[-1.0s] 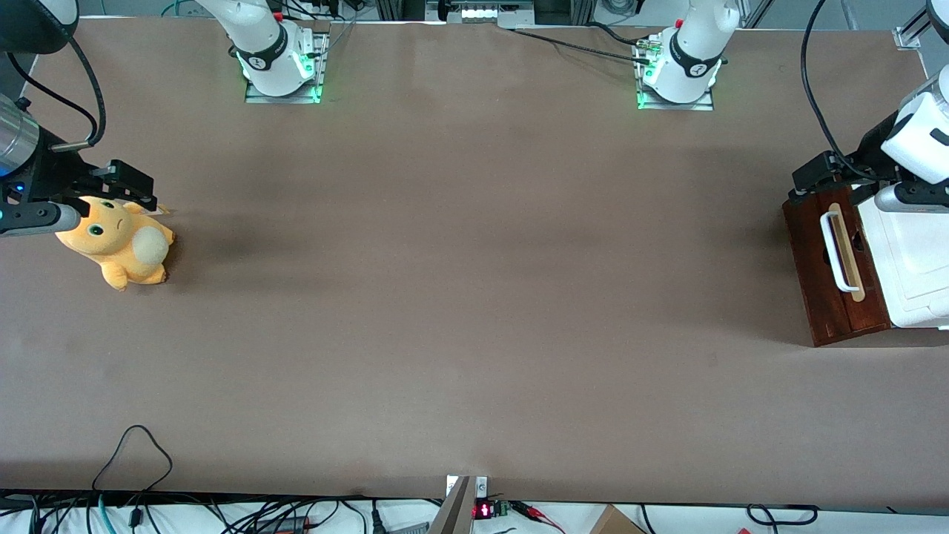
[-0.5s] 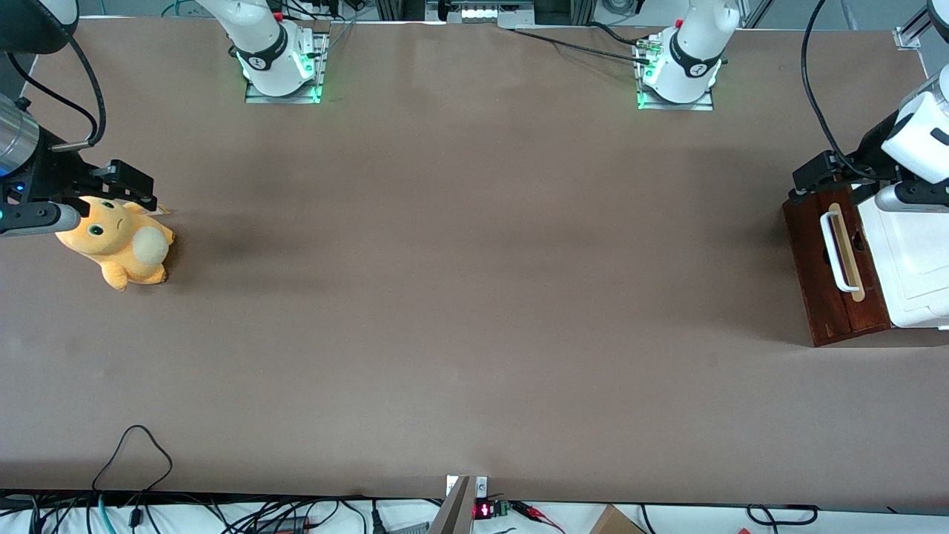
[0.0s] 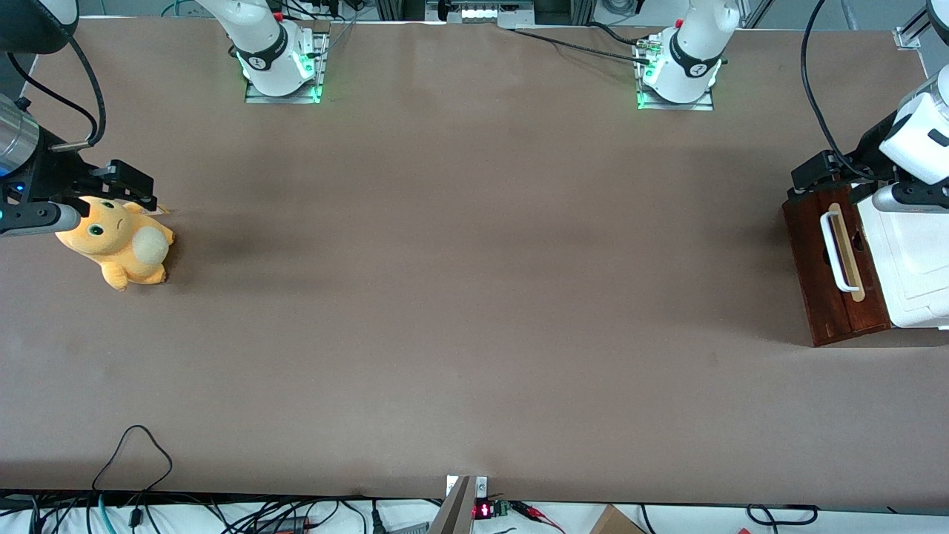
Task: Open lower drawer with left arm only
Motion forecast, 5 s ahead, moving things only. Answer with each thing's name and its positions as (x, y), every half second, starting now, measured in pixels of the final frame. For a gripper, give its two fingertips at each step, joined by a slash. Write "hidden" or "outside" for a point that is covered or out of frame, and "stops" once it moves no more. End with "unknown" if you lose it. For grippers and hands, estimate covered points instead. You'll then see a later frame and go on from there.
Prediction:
gripper: (791, 198)/(847, 200) (791, 197)/(846, 199) (792, 192)/(859, 188) (800, 222)/(864, 207) (795, 236)/(845, 220) (794, 239)/(835, 228) (811, 246)/(843, 235) (832, 249)/(853, 243) (836, 249)/(848, 246) stops

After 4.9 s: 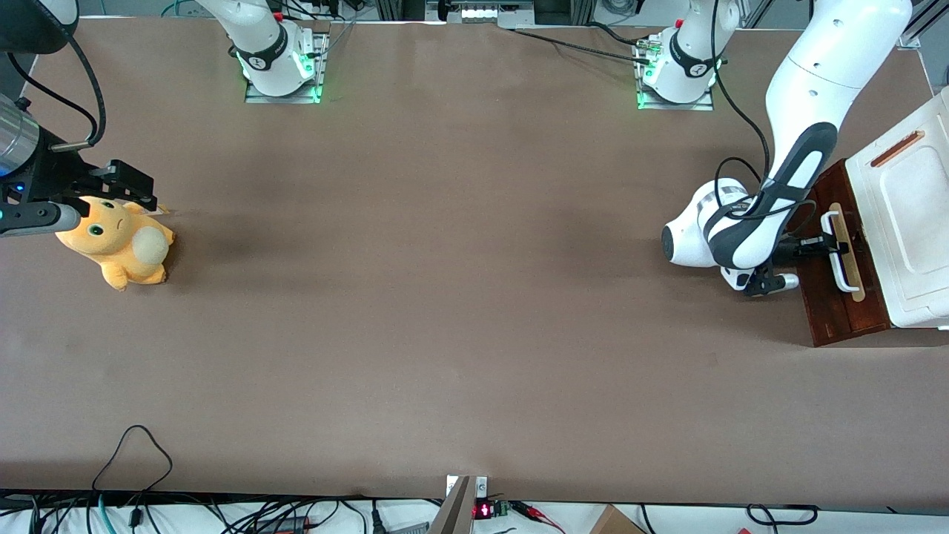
wooden drawer with white handle: (885, 254) (877, 254) (853, 255) (834, 256) stops
gripper: (841, 251)/(848, 248) (840, 251)/(847, 248) (806, 255)/(813, 253) (786, 256)/(792, 255) (772, 259)/(797, 251) (750, 269)/(794, 255) (744, 259)/(801, 247) (769, 226)/(828, 219) (774, 210)/(833, 208) stops

